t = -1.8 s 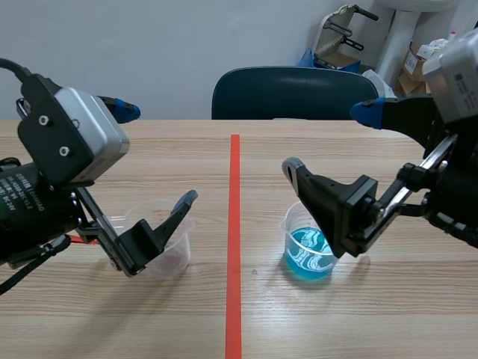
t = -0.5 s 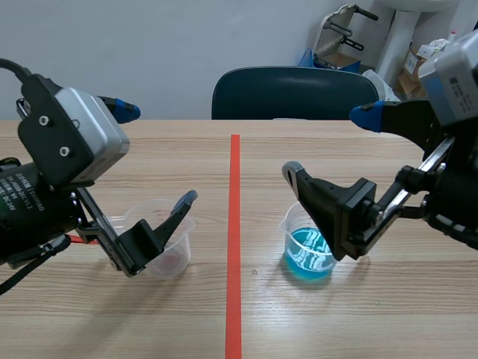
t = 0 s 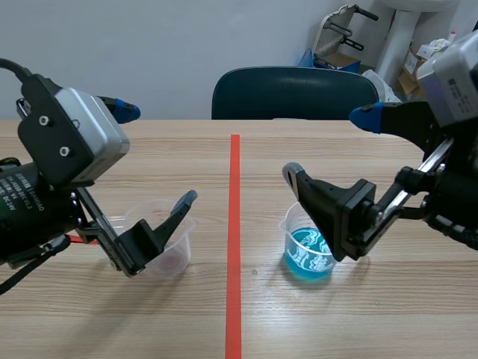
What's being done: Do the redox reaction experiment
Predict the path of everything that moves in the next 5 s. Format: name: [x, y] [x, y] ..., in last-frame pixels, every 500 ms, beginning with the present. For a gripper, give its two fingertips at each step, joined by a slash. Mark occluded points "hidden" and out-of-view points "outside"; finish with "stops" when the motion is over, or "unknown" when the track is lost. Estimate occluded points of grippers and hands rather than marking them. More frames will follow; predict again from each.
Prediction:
metal strip with red tape tab: [119, 243] [119, 243] [119, 243] [119, 243] [119, 243] [119, 243] [120, 241] [123, 232] [128, 222] [131, 201] [111, 166]
robot's left gripper: [136, 119]/[189, 188] [109, 113]/[158, 189] [47, 121]/[97, 206] outside/[9, 174] outside outside outside outside outside outside outside
robot's right gripper: [297, 165]/[359, 118] [297, 170]/[358, 123] [257, 208]/[314, 148] [173, 229]/[233, 152] [103, 254]/[162, 175] [60, 263]/[118, 189] [76, 235]/[107, 196] [87, 213]/[91, 207] [91, 199]/[93, 197] [106, 176]/[107, 175] [64, 98]/[66, 97]

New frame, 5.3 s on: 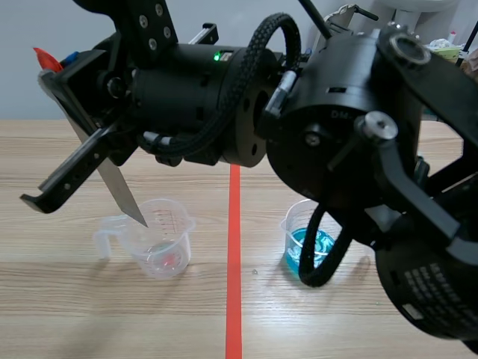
metal strip with red tape tab: [96, 146] [96, 145] [96, 145] [96, 145] [96, 145] [96, 145] [99, 144] [104, 142] [183, 138] [270, 135] [312, 132]
robot's right gripper: [56, 78]/[58, 77] [56, 78]/[58, 77] [56, 78]/[58, 77] [56, 78]/[58, 77] [56, 78]/[58, 77] [56, 78]/[58, 77] [56, 78]/[58, 77] [58, 77]/[60, 76] [144, 64]/[146, 63] [281, 64]/[282, 62] [361, 56]/[361, 55]

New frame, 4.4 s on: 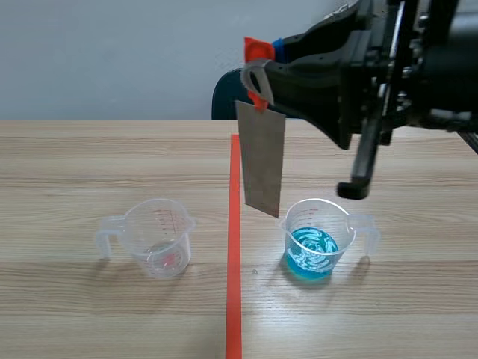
metal strip with red tape tab: [261, 135] [303, 133] [345, 130] [353, 130] stops
robot's right gripper: [255, 70]/[256, 68] [352, 54]/[352, 53] [366, 63]/[366, 61] stops

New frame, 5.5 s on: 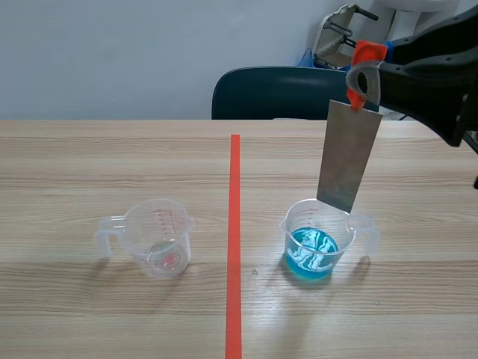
metal strip with red tape tab: [350, 135] [347, 142] stops
robot's left gripper: outside outside [17, 184]/[17, 184] [178, 172]/[178, 172] [251, 177]/[251, 177] [277, 198]/[277, 198] [304, 222]/[304, 222] [299, 211]/[299, 211] [233, 198]/[241, 214] [202, 197]/[214, 227] [197, 181]/[227, 253]
robot's right gripper: [360, 72]/[361, 70] [354, 80]/[355, 79] stops

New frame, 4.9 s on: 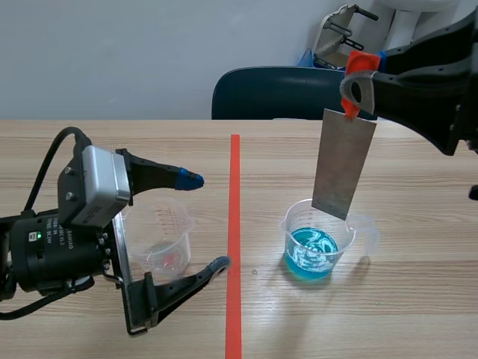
metal strip with red tape tab: [345, 143] [346, 143] [346, 144] [346, 144] [346, 144] [346, 144] [341, 155] [330, 182] [319, 209] [317, 224] [317, 225]
robot's left gripper: [198, 185]/[225, 253] [199, 187]/[226, 261] [191, 193]/[217, 268] [179, 197]/[203, 276] stops
robot's right gripper: [354, 80]/[355, 79] [354, 80]/[355, 79] [354, 82]/[355, 80] [354, 82]/[355, 80] [354, 82]/[355, 80] [354, 82]/[355, 80] [344, 96]/[345, 94] [329, 127]/[330, 126] [317, 167]/[317, 165] [316, 191]/[316, 190] [315, 193]/[316, 192]

